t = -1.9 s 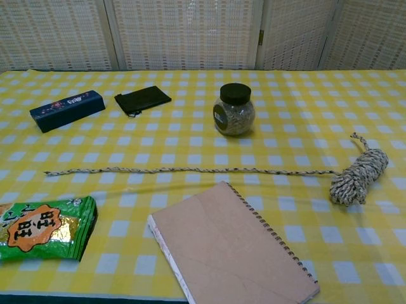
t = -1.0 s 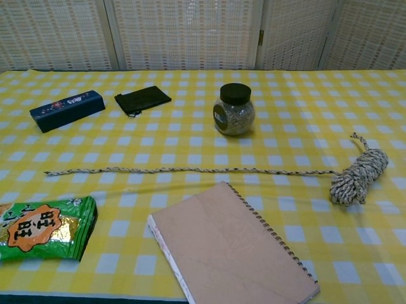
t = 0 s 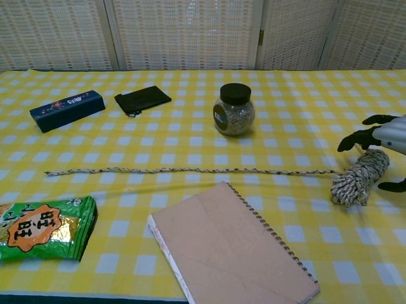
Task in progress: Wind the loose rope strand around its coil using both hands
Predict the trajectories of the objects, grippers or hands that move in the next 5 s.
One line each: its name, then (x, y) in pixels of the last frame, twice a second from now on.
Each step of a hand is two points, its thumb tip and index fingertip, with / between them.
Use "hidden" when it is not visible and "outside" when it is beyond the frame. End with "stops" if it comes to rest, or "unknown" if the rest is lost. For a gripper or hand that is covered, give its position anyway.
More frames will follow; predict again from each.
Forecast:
speckled beige rope coil: (358, 177) (359, 178) (357, 177) (346, 153) (328, 142) (318, 138) (312, 136) (313, 138) (313, 141) (314, 140) (310, 129)
left robot hand: outside outside outside outside (35, 145)/(47, 123) (64, 159)/(72, 144) (83, 169)/(87, 161) (83, 171)/(86, 165) (83, 172)/(85, 169) (84, 171)/(86, 168) (80, 150)/(82, 147)
right robot hand: (379, 186)/(339, 150) (376, 186)/(353, 165) (368, 186)/(356, 168) (357, 161)/(346, 142) (339, 151)/(329, 132) (329, 147)/(320, 128) (322, 145)/(314, 126) (324, 147)/(315, 128) (324, 149)/(315, 130) (324, 149)/(315, 130) (321, 139)/(313, 119)

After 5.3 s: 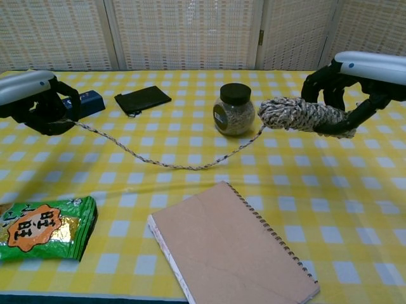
speckled beige rope coil: (303, 117) (230, 123) (179, 128) (171, 96) (191, 58) (215, 31) (227, 21) (213, 39) (185, 78) (156, 122) (162, 110)
left robot hand: (74, 123)/(76, 120) (105, 49)/(108, 46) (153, 36)/(156, 32) (151, 46)/(153, 42) (106, 72)/(108, 68) (64, 102)/(66, 98) (46, 117)/(48, 113) (55, 103)/(57, 100) (100, 72)/(103, 69) (163, 39)/(166, 35) (169, 37)/(172, 33)
right robot hand: (315, 129)/(308, 107) (246, 136)/(239, 112) (189, 143)/(189, 117) (169, 109)/(180, 88) (182, 64)/(199, 49) (204, 28)/(224, 15) (216, 15)/(238, 1) (209, 45)/(225, 17) (188, 93)/(197, 58) (165, 141)/(167, 107) (164, 125)/(175, 100)

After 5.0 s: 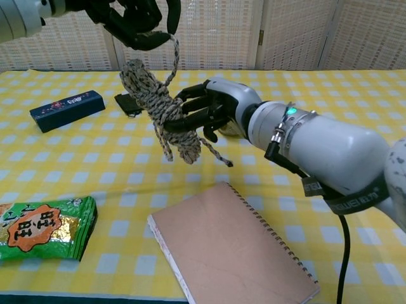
speckled beige rope coil: (162, 110) (200, 61) (221, 39) (229, 31) (206, 41) (175, 63) (153, 106) (152, 120) (166, 89) (174, 57) (177, 34)
left robot hand: (169, 37)/(172, 33) (114, 71)/(117, 67) (80, 105)/(83, 101) (69, 116)/(72, 112) (85, 103)/(88, 99) (109, 83)/(112, 80) (143, 58)/(146, 55) (170, 53)/(173, 49) (181, 62)/(185, 59) (174, 77)/(178, 73) (154, 74)/(157, 70)
right robot hand: (164, 125)/(175, 100) (196, 73)/(214, 55) (213, 42)/(235, 28) (220, 31)/(244, 17) (201, 53)/(218, 26) (178, 84)/(186, 46) (161, 126)/(164, 93) (157, 137)/(164, 107) (164, 104)/(178, 79) (178, 71)/(187, 47) (175, 38)/(192, 15)

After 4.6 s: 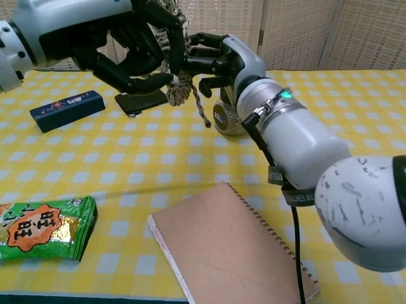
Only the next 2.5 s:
speckled beige rope coil: (174, 51) (178, 30) (183, 39) (183, 49) (185, 57) (189, 56)
left robot hand: (172, 78)/(175, 73) (149, 73)/(152, 69) (128, 66)/(131, 61) (124, 75)/(132, 72) (109, 85)/(122, 79) (60, 96)/(74, 75)
right robot hand: (178, 63)/(187, 40) (174, 32)/(193, 8) (176, 54)/(198, 13) (181, 69)/(195, 25) (188, 80)/(195, 33) (198, 76)/(203, 32)

